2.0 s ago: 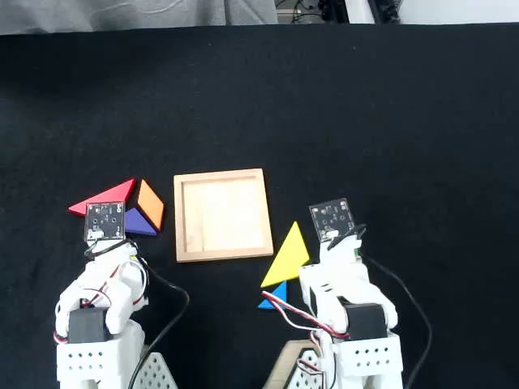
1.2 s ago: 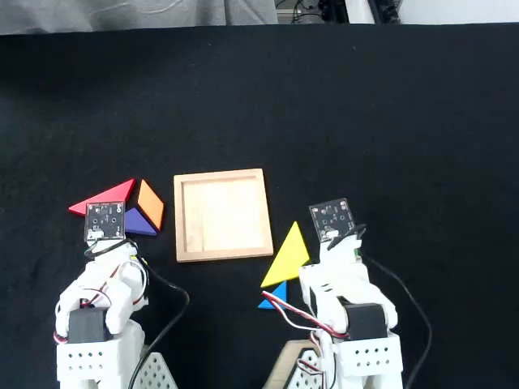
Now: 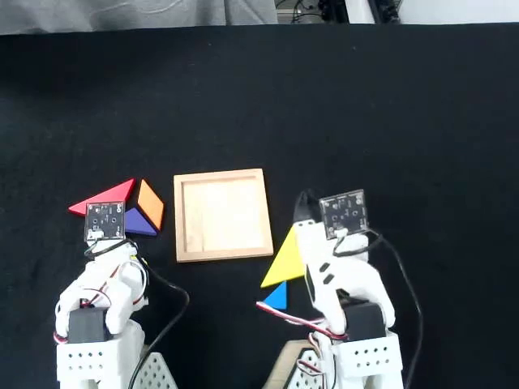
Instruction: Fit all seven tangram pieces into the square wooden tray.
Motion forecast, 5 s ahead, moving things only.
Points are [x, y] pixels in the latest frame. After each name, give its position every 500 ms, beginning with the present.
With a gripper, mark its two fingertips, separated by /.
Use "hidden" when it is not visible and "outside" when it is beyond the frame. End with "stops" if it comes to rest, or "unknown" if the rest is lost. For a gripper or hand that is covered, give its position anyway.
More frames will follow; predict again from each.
large red triangle: [105, 203] [105, 203] [105, 203] [105, 203] [105, 203] [105, 203] [105, 207] [106, 201] [107, 190] [105, 185] [105, 183]
left gripper: [105, 231]/[112, 231] [94, 226]/[107, 229] [78, 211]/[88, 214] [71, 213]/[101, 224] [65, 190]/[88, 211] [86, 191]/[113, 211] [88, 196]/[113, 216] [90, 194]/[115, 215] [92, 187]/[118, 210] [92, 183]/[122, 206] [94, 177]/[115, 207]
right gripper: [306, 192]/[315, 193] [306, 200]/[315, 200] [306, 205]/[315, 204] [306, 205]/[315, 204] [306, 205]/[315, 204] [303, 211]/[313, 208] stops

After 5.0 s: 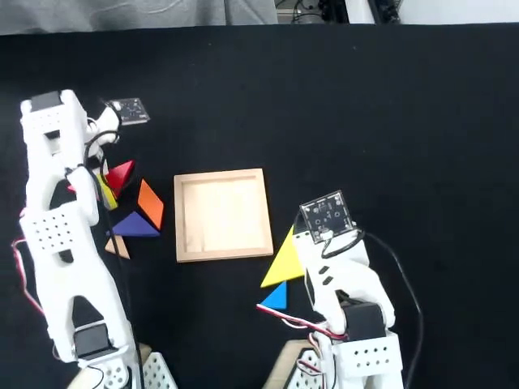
large red triangle: [105, 183] [103, 179] [100, 166] [115, 162] [157, 189] [188, 205] [197, 213] [186, 207] [186, 207] [188, 208] [192, 209]
left gripper: [94, 177]/[115, 207] [93, 173]/[113, 202] [90, 162]/[113, 188] [102, 160]/[136, 175] [144, 189]/[186, 187] [175, 205]/[217, 203] [183, 213]/[225, 212] [172, 209]/[213, 204] [172, 208]/[217, 202] [167, 208]/[211, 199] [173, 209]/[216, 201]

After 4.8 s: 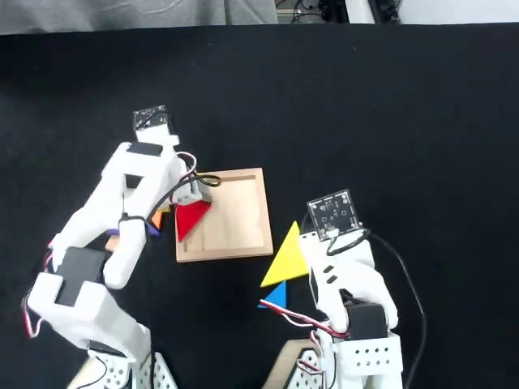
large red triangle: [187, 207] [200, 211] [201, 211] [197, 216] stops
left gripper: [166, 209]/[210, 200] [183, 210]/[225, 203] [201, 198]/[247, 183] [212, 200]/[252, 197] [201, 189]/[244, 187] [147, 209]/[189, 206] [94, 254]/[132, 249] [86, 276]/[120, 270] [93, 280]/[125, 272] stops
right gripper: [310, 214]/[319, 211] [310, 214]/[319, 211] [310, 214]/[319, 211] [310, 214]/[319, 211] [310, 214]/[319, 211] [309, 220]/[318, 217] [311, 225]/[321, 221] [303, 230]/[323, 226] [286, 238]/[321, 234] [270, 245]/[312, 243] [270, 252]/[310, 247]

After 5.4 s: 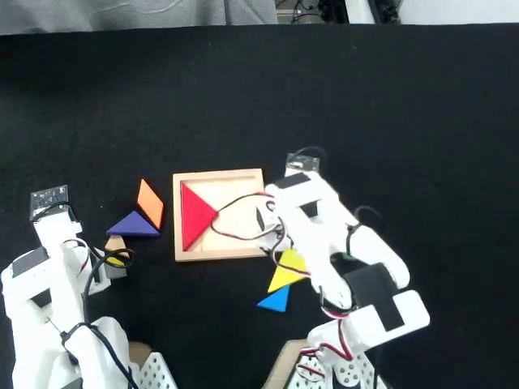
large yellow triangle: [294, 263] [294, 263] [296, 266] [305, 265] [311, 264] [311, 264] [311, 264] [308, 254] [307, 247] stops
green square: [344, 246] [344, 246] [344, 246] [346, 245] [347, 245] hidden hidden hidden [352, 229] hidden hidden
right gripper: [268, 253]/[310, 245] [271, 253]/[311, 246] [279, 255]/[311, 246] [292, 253]/[322, 245] [303, 254]/[330, 244] [308, 269]/[331, 248] [313, 285]/[332, 253] [320, 273]/[333, 242] [327, 241]/[349, 223] [312, 251]/[343, 241] [291, 247]/[328, 239]

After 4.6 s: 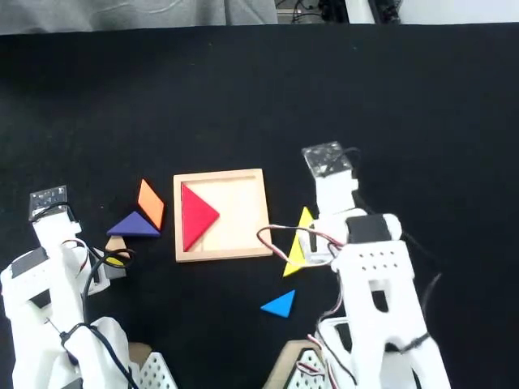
large yellow triangle: [307, 246] [307, 246] [307, 246] [307, 246] [307, 247] [306, 250] [304, 251] [302, 249] [297, 243] [293, 236] [290, 232]
right gripper: [308, 255]/[341, 247] [286, 245]/[325, 237] [288, 243]/[326, 236] [288, 241]/[326, 235] [292, 241]/[326, 234] [298, 238]/[326, 227] [306, 245]/[330, 228] [318, 260]/[337, 236] [315, 245]/[333, 222] [310, 230]/[329, 210] [300, 231]/[322, 210]

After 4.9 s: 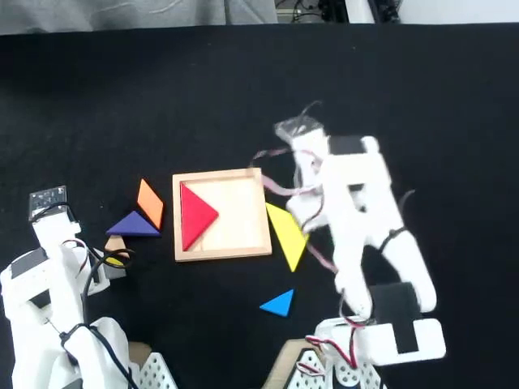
large yellow triangle: [290, 232] [291, 232] [291, 231] [291, 231] [295, 222] [272, 229] [231, 244] [224, 238] [223, 239] stops
right gripper: [302, 230]/[323, 209] [295, 233]/[317, 213] [289, 236]/[311, 218] [282, 238]/[305, 222] [287, 226]/[307, 210] [272, 231]/[281, 213] [240, 246]/[234, 223] [230, 239]/[225, 218] [225, 240]/[221, 218] [222, 241]/[217, 219] [217, 237]/[213, 216]

